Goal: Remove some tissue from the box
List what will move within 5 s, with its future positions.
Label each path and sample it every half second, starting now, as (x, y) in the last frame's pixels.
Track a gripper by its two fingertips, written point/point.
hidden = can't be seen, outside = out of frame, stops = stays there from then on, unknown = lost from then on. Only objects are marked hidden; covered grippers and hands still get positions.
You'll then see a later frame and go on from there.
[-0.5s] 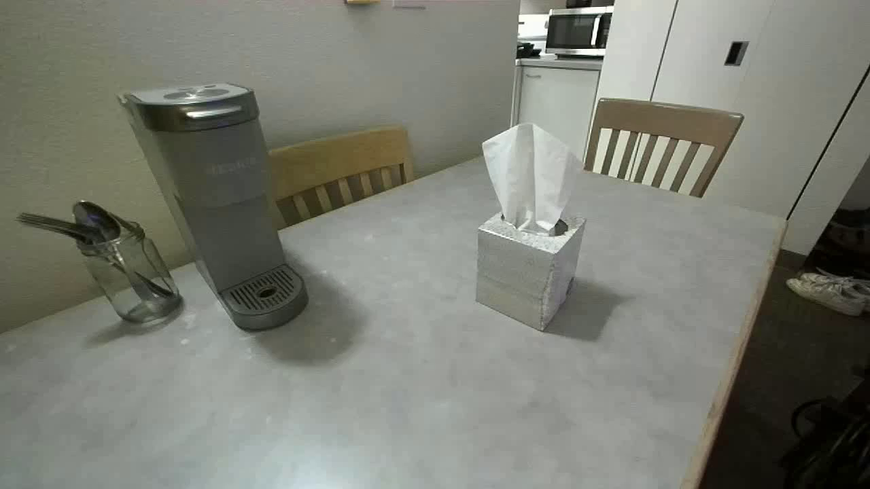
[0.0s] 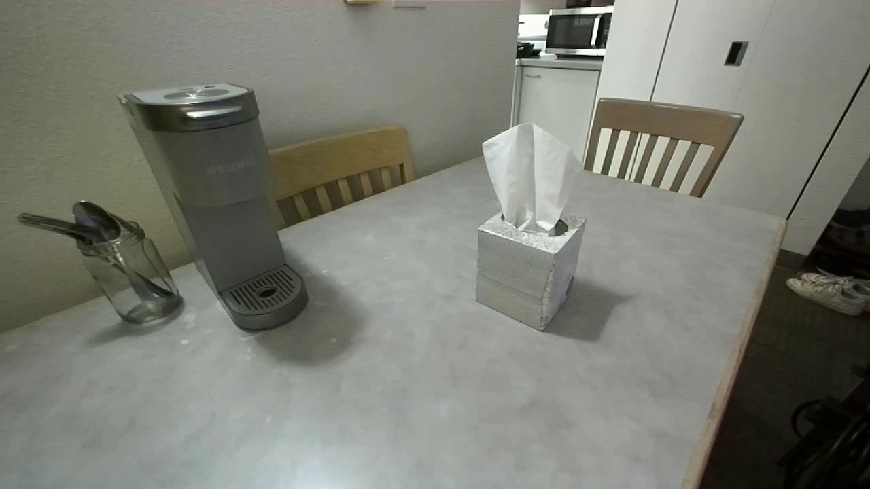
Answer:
gripper: outside outside outside (808, 55)/(821, 77) (772, 54)/(782, 73) (756, 56)/(763, 74) (662, 73)/(659, 92) (589, 86)/(588, 98) (569, 122)/(570, 135) (554, 146)/(559, 160) (559, 156)/(558, 164)

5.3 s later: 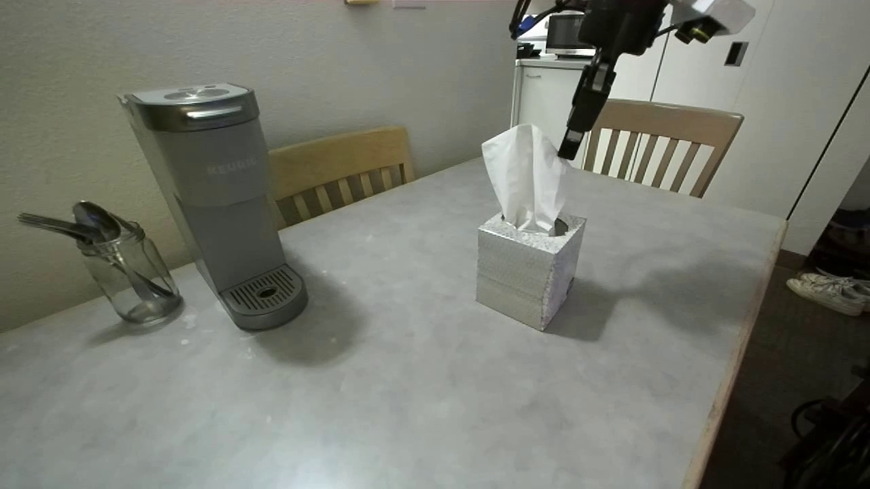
white tissue: (529, 179) (535, 176) (538, 145) (549, 89) (587, 56) (641, 69) (672, 128) (662, 167) (652, 207) (649, 219) (647, 222)
gripper: (565, 157)/(565, 159) (577, 146)/(577, 146) (581, 72)/(581, 72) outside outside outside (703, 49)/(703, 49) (695, 130)/(695, 131) (694, 184)/(694, 184) (702, 223)/(702, 223) (698, 232)/(698, 235)

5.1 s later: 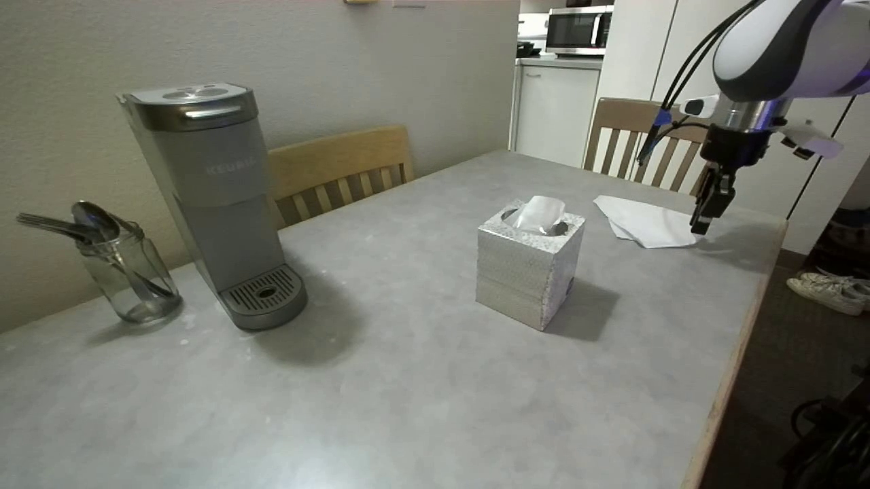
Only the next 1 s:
gripper: (696, 227)/(697, 233) (698, 172)/(699, 188) (703, 121)/(705, 137)

